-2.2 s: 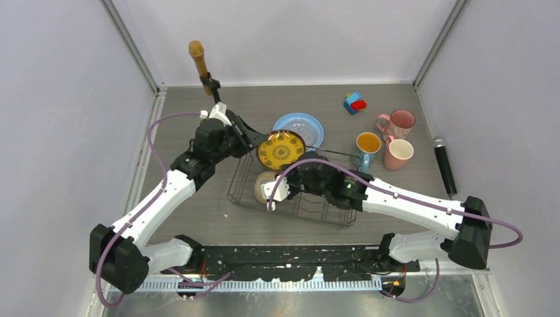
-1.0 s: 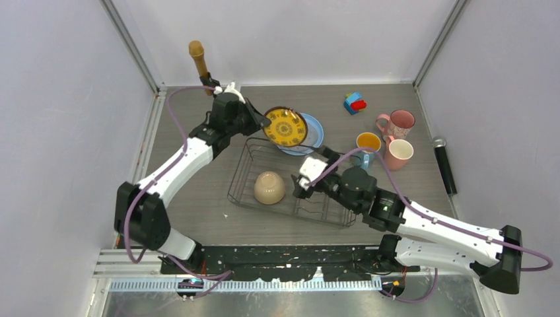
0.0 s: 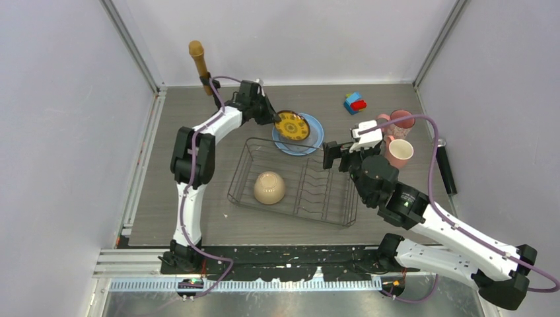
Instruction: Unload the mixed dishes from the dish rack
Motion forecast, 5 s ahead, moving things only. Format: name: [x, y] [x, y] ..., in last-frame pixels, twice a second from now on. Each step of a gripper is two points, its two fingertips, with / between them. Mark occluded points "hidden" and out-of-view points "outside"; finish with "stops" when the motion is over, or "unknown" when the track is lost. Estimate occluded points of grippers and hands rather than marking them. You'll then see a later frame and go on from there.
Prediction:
robot's left gripper: [279, 119]/[280, 119] [278, 127]/[286, 123] [271, 128]/[291, 121] [257, 115]/[279, 110] [248, 161]/[269, 157] [247, 176]/[269, 173] [212, 174]/[237, 167] [196, 181]/[222, 173] stops
robot's right gripper: [324, 143]/[355, 137] [325, 143]/[356, 136] [324, 145]/[354, 138] [317, 149]/[343, 143] [291, 161]/[313, 154] [279, 184]/[295, 172] [267, 193]/[277, 172] [258, 190]/[269, 167] [261, 193]/[275, 172] stops

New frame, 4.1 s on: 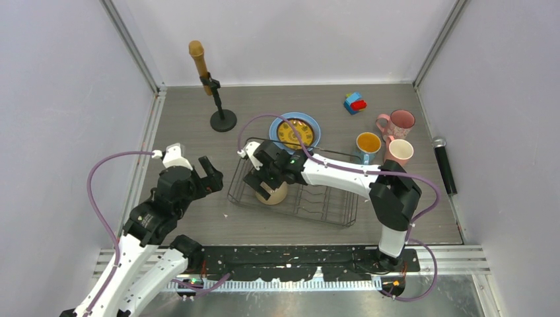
robot's left gripper: [195, 181]/[221, 173] [196, 182]/[222, 173] [198, 180]/[223, 172] [207, 180]/[232, 173] [243, 180]/[264, 175] [250, 184]/[270, 176] [255, 180]/[277, 173] [260, 179]/[281, 171] [261, 182]/[282, 173] [262, 184]/[283, 177] [256, 186]/[280, 191]
robot's right gripper: [261, 193]/[276, 172] [260, 191]/[277, 173] [261, 189]/[277, 172] [264, 182]/[279, 169] [273, 180]/[291, 171] [271, 185]/[290, 175] [272, 191]/[291, 180] [269, 189]/[289, 178] [268, 187]/[287, 179] [268, 180]/[286, 172] [286, 165]/[308, 155]

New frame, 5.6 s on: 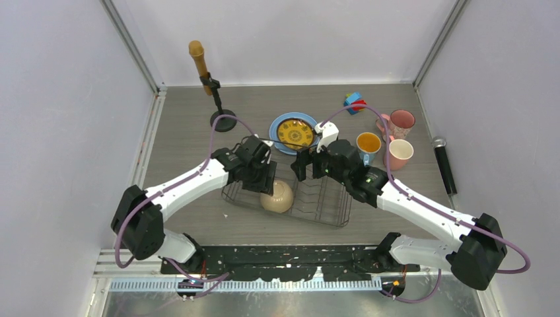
beige bowl: [277, 196] [278, 192] [269, 187] [262, 182] [261, 180] [259, 176] [259, 176] [258, 180] [258, 190] stops
robot's left gripper: [260, 191]/[272, 193] [270, 182]/[271, 182] [270, 174]/[271, 174] [260, 165]/[262, 164] [260, 162]/[262, 162] [261, 160]/[263, 160] [261, 160]/[263, 160] [262, 161]/[264, 161] [260, 169]/[262, 169] [251, 157]/[268, 158] [245, 180]/[261, 183]
robot's right gripper: [292, 165]/[316, 156] [294, 166]/[318, 156] [294, 166]/[318, 157] [293, 168]/[316, 158] [275, 186]/[292, 169] [270, 188]/[278, 162] [271, 193]/[273, 166] [267, 186]/[271, 159] [273, 198]/[271, 171] [273, 194]/[274, 166] [271, 192]/[273, 164]

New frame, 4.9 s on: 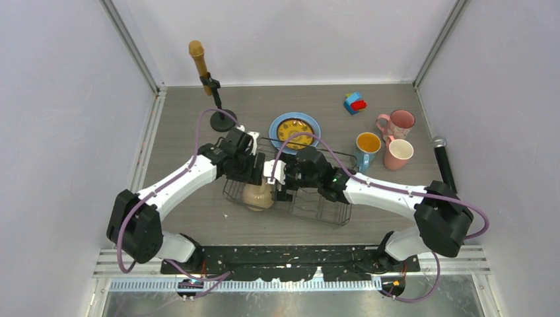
beige bowl: [258, 194] [265, 188] [267, 179] [265, 175] [261, 174] [263, 177] [266, 181] [267, 180] [267, 174] [275, 163] [281, 169]
robot's left gripper: [244, 179]/[260, 183] [256, 174]/[266, 175] [264, 163]/[268, 163] [264, 158]/[267, 158] [263, 160]/[266, 160] [261, 167]/[264, 167] [260, 165]/[264, 165] [257, 160]/[268, 159] [241, 145]/[266, 143] [234, 153]/[257, 157] [250, 157]/[270, 159]
robot's right gripper: [271, 192]/[273, 164] [271, 192]/[274, 164] [274, 192]/[276, 165] [274, 192]/[275, 165] [269, 186]/[270, 159] [266, 185]/[269, 162] [265, 182]/[270, 165] [269, 166]/[271, 162] [271, 160]/[274, 157] [282, 157]/[285, 154] [290, 164]/[293, 162]

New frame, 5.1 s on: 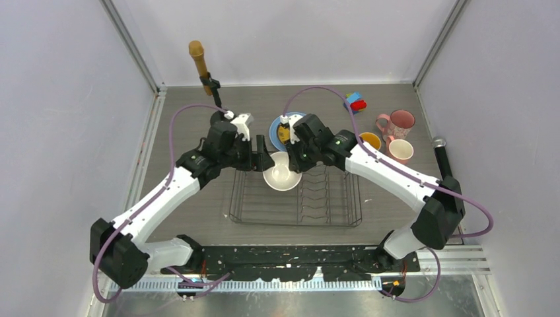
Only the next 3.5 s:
beige bowl: [282, 172] [272, 166] [248, 144] [224, 131] [222, 138] [225, 144] stops
robot's left gripper: [255, 161]/[273, 162] [261, 162]/[262, 162] [232, 142]/[234, 141] [205, 138]/[206, 137] [212, 151]/[213, 150] [200, 154]/[218, 137] [161, 150]/[182, 130] [163, 166]/[185, 147]
robot's right gripper: [290, 168]/[294, 167] [276, 166]/[298, 154] [287, 157]/[309, 143] [300, 153]/[325, 144] [305, 151]/[331, 144] [315, 147]/[342, 144] [357, 132]/[386, 141] [366, 134]/[395, 143]

